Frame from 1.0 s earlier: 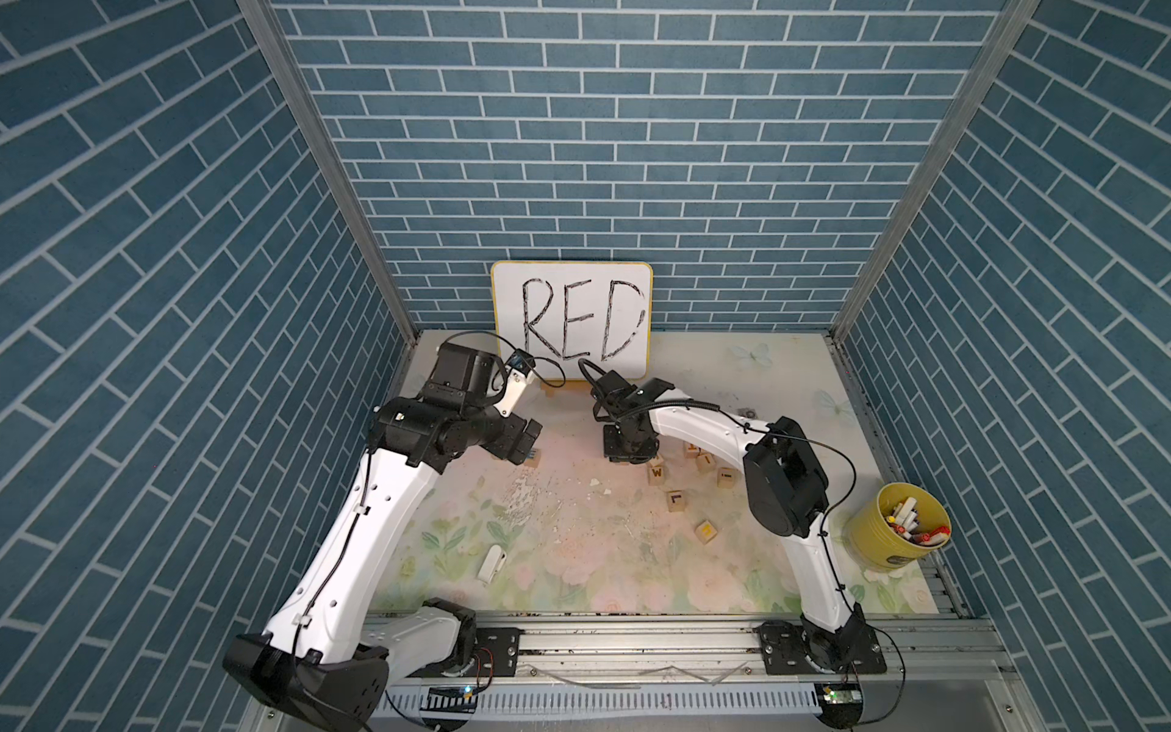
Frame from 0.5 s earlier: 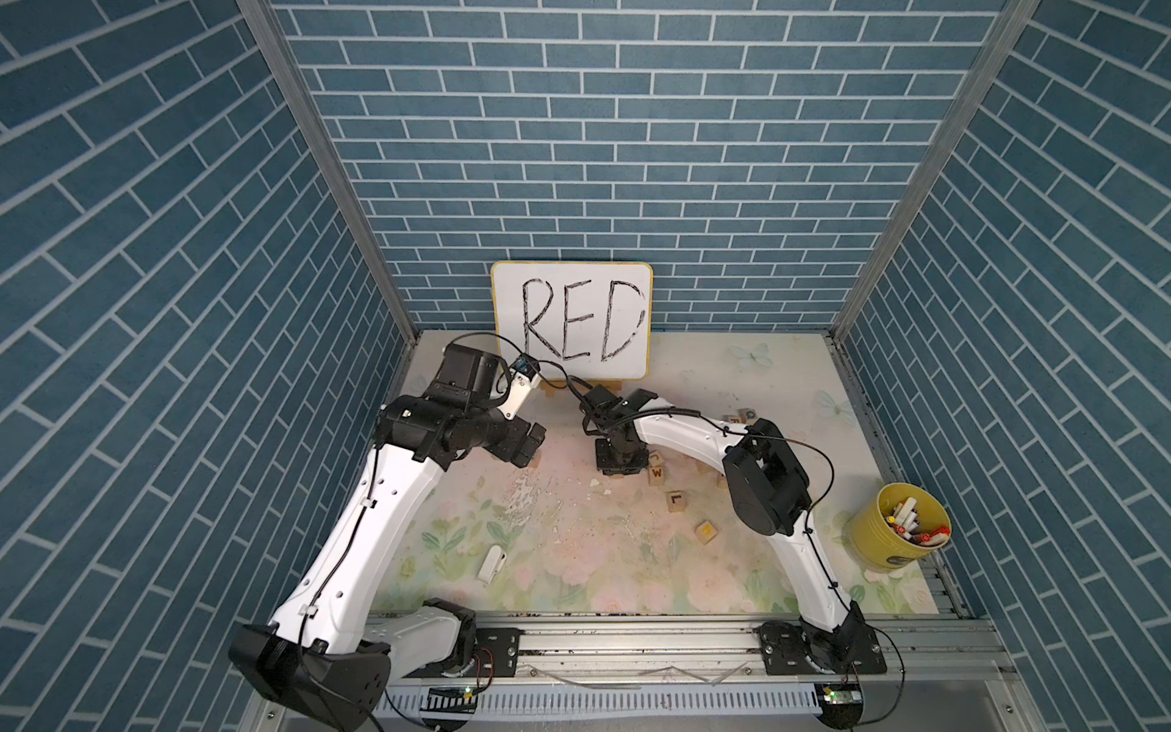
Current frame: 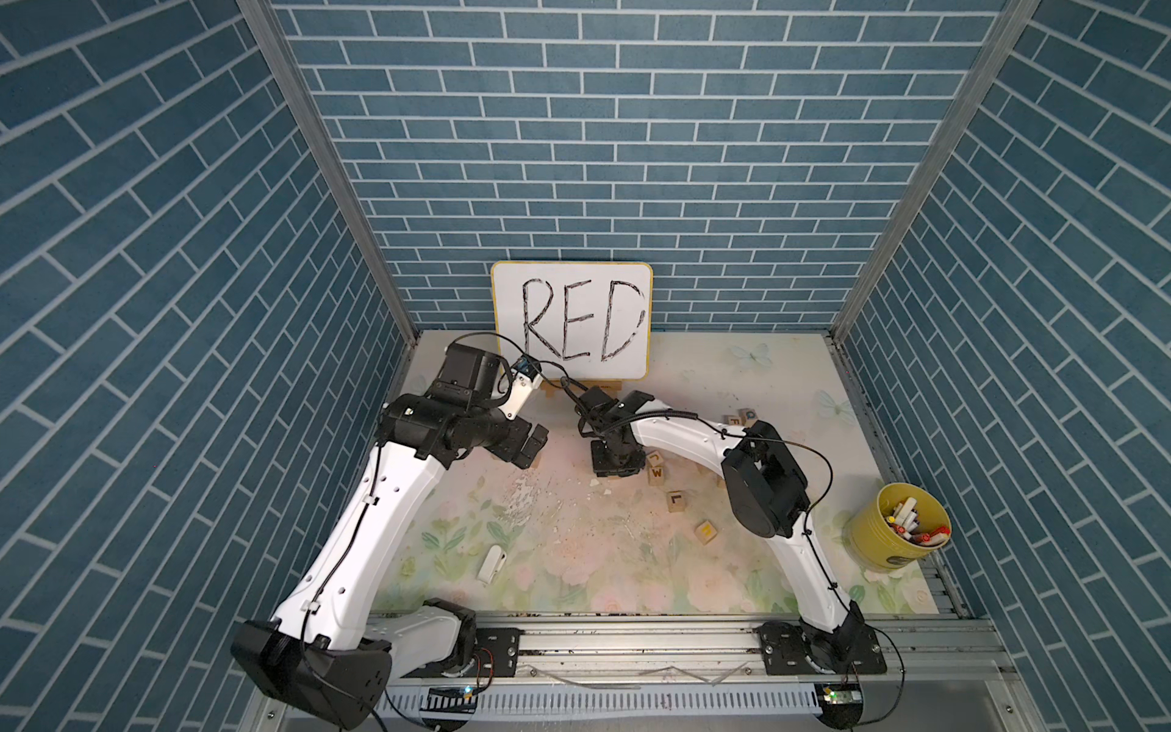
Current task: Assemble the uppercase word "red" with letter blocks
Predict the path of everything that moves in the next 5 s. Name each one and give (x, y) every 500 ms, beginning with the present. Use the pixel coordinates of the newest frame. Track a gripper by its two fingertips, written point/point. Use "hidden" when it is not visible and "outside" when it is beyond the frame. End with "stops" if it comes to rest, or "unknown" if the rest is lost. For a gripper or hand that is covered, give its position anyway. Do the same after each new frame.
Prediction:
robot's left gripper: (501, 414)/(544, 441) (499, 404)/(544, 431) (493, 407)/(542, 426) (551, 446)/(594, 463) (587, 457)/(626, 469) (592, 464)/(626, 475) (590, 460)/(622, 468) (592, 465)/(618, 472) (590, 468)/(610, 474) (588, 470)/(601, 474) (559, 463)/(573, 464)
robot's right gripper: (601, 474)/(619, 473) (600, 469)/(619, 466) (616, 433)/(637, 430) (701, 446)/(723, 448) (717, 471)/(739, 474) (718, 474)/(740, 477) (715, 475)/(737, 477) (714, 476)/(736, 478) stops

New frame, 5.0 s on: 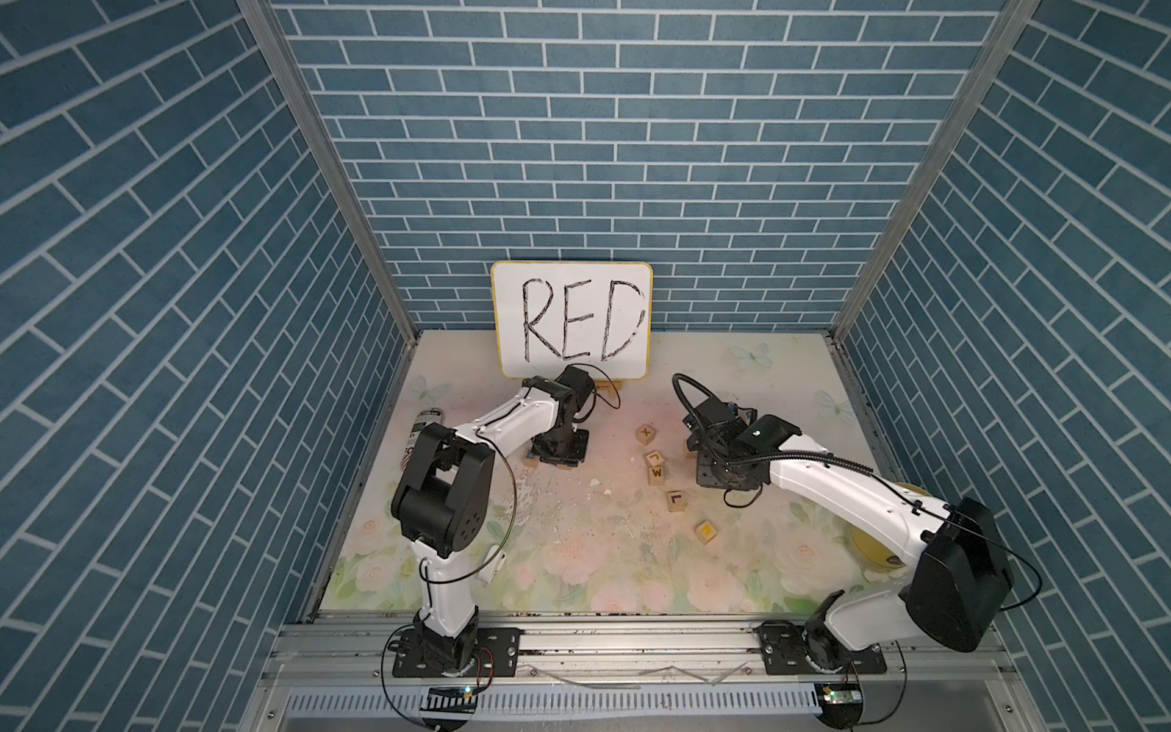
robot's left gripper: (559, 463)/(573, 465) (563, 468)/(576, 470) (563, 469)/(576, 471) (563, 467)/(576, 470) (555, 464)/(581, 469) (540, 389)/(584, 403) (424, 389)/(478, 388) (440, 435)/(486, 434) (457, 430)/(499, 430) (466, 424)/(509, 428) (467, 426)/(510, 431)
robot's right gripper: (707, 473)/(727, 475) (703, 474)/(724, 476) (703, 474)/(724, 476) (703, 474)/(724, 476) (703, 474)/(725, 476) (693, 435)/(719, 435) (698, 398)/(744, 397) (736, 428)/(783, 431) (766, 438)/(815, 442) (785, 442)/(833, 450) (788, 431)/(832, 439)

